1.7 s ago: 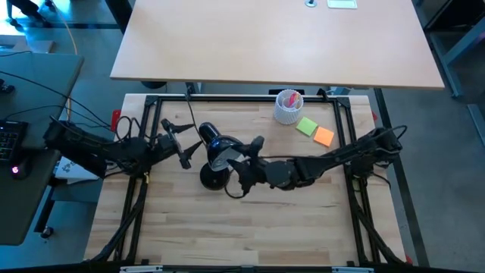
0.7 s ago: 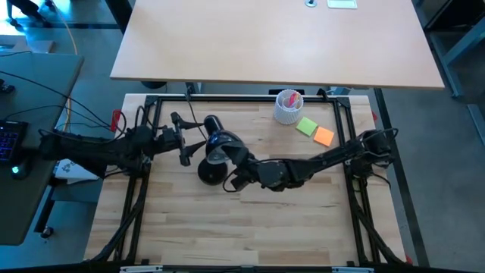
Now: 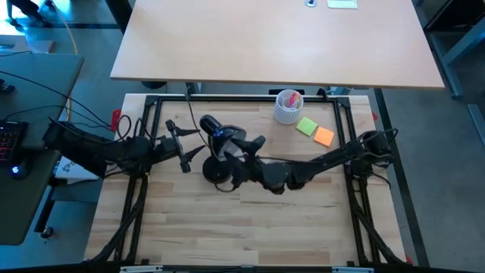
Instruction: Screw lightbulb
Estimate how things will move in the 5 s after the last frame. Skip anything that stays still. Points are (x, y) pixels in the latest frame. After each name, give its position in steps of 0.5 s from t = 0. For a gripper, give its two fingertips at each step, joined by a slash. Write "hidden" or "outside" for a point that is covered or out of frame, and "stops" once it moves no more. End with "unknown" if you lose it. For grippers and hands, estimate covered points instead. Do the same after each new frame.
robot's left gripper: (200, 130)/(205, 144) (201, 130)/(206, 144) (209, 138)/(212, 152) (214, 139)/(218, 153) (214, 138)/(218, 152) (193, 132)/(199, 144) (194, 115)/(200, 128) (203, 112)/(207, 126) (206, 116)/(209, 130) (204, 120)/(209, 135) (205, 123)/(208, 137)
robot's right gripper: (225, 152)/(230, 140) (227, 161)/(233, 147) (229, 148)/(239, 135) (225, 142)/(233, 128) (226, 142)/(230, 129) (227, 142)/(230, 129) (230, 141)/(225, 136) (228, 139)/(223, 134) (225, 142)/(226, 130) (222, 140)/(230, 126) (234, 143)/(230, 137)

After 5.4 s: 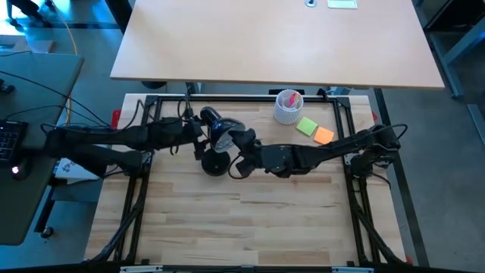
black desk lamp: (220, 140) (221, 146) (220, 148) (222, 150) (223, 152) (224, 153) (223, 152) (222, 150) stops
light bulb: (227, 137) (228, 143) (227, 146) (230, 148) (231, 151) (231, 152) (232, 150) (231, 147) (231, 143) stops
robot's left gripper: (214, 124)/(217, 136) (220, 135)/(220, 137) (219, 138)/(220, 140) (220, 141)/(221, 143) (222, 144)/(223, 146) (223, 146)/(223, 148) (221, 143)/(222, 145) (221, 138)/(222, 142) (205, 135)/(210, 147) (201, 143)/(205, 154) (200, 144)/(204, 155)
robot's right gripper: (232, 139)/(229, 132) (232, 140)/(228, 133) (227, 145)/(229, 133) (226, 144)/(235, 131) (236, 162)/(236, 151) (233, 150)/(229, 143) (227, 152)/(235, 137) (242, 183)/(247, 165) (241, 180)/(247, 163) (237, 180)/(241, 163) (251, 172)/(256, 157)

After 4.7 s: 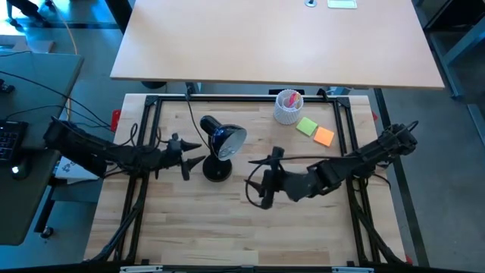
robot's left gripper: (202, 146)/(205, 157) (200, 144)/(204, 155) (197, 133)/(202, 141) (192, 118)/(198, 127) (205, 115)/(206, 126) (208, 113)/(210, 125) (208, 113)/(210, 125) (209, 115)/(211, 128) (202, 117)/(205, 130) (208, 121)/(211, 133) (213, 116)/(215, 129)
robot's right gripper: (244, 179)/(248, 162) (251, 173)/(257, 160) (247, 175)/(251, 161) (246, 173)/(249, 160) (238, 157)/(239, 148) (234, 145)/(233, 135) (231, 139)/(231, 129) (226, 137)/(234, 123) (228, 148)/(235, 134) (240, 142)/(236, 136) (238, 134)/(234, 127)

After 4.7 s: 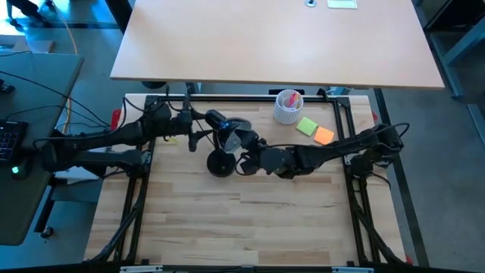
light bulb: (236, 136) (237, 136) (237, 137) (238, 137) (238, 136) (239, 136) (239, 136) (239, 138) (238, 141) (238, 143) (238, 146)
robot's left gripper: (212, 118)/(214, 130) (214, 117)/(215, 130) (214, 120)/(215, 133) (214, 123)/(216, 136) (213, 124)/(215, 137) (210, 125)/(213, 137) (212, 138)/(215, 150) (219, 130)/(222, 142) (221, 130)/(223, 137) (222, 134)/(223, 137) (223, 137)/(223, 140)
robot's right gripper: (241, 136)/(236, 131) (235, 137)/(233, 127) (229, 142)/(235, 128) (231, 143)/(234, 130) (231, 149)/(234, 135) (246, 154)/(251, 140) (260, 183)/(264, 167) (252, 183)/(254, 169) stops

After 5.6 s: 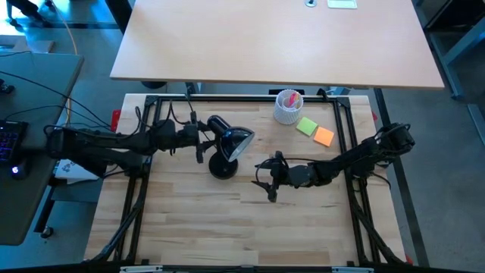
black desk lamp: (228, 147) (228, 147) (229, 147) (231, 148) (228, 147) (227, 143) (227, 143) (226, 140) (222, 133) (216, 124) (214, 124)
light bulb: (237, 143) (237, 143) (238, 143) (240, 147) (232, 147) (230, 144) (230, 144) (230, 142) (227, 134) (221, 122) (217, 121)
robot's left gripper: (220, 129)/(222, 139) (220, 134)/(224, 144) (217, 133)/(222, 138) (229, 137)/(230, 139) (229, 133)/(229, 136) (226, 132)/(225, 138) (224, 134)/(226, 142) (227, 133)/(231, 138) (218, 123)/(219, 125) (215, 117)/(218, 120) (204, 121)/(210, 129)

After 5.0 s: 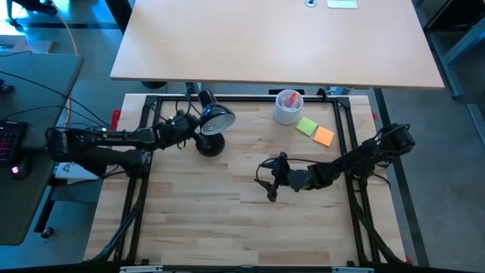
black desk lamp: (214, 124) (214, 124) (214, 124) (214, 124) (214, 124) (214, 124) (214, 124) (214, 124) (214, 125) (216, 128) (218, 133)
light bulb: (217, 121) (217, 121) (217, 121) (217, 121) (217, 121) (217, 121) (217, 121) (217, 121) (219, 122) (221, 127) (223, 133)
robot's left gripper: (204, 121)/(210, 129) (206, 140)/(210, 149) (210, 150)/(212, 160) (212, 149)/(216, 159) (214, 149)/(218, 159) (214, 149)/(218, 159) (212, 146)/(217, 154) (200, 130)/(208, 136) (204, 115)/(211, 123) (209, 120)/(212, 124) (214, 132)/(215, 133)
robot's right gripper: (254, 179)/(258, 166) (253, 178)/(257, 165) (251, 178)/(255, 165) (241, 180)/(244, 164) (226, 167)/(232, 150) (222, 169)/(226, 151) (224, 150)/(230, 134) (228, 148)/(237, 134) (229, 149)/(237, 135) (228, 153)/(235, 138) (229, 159)/(236, 144)

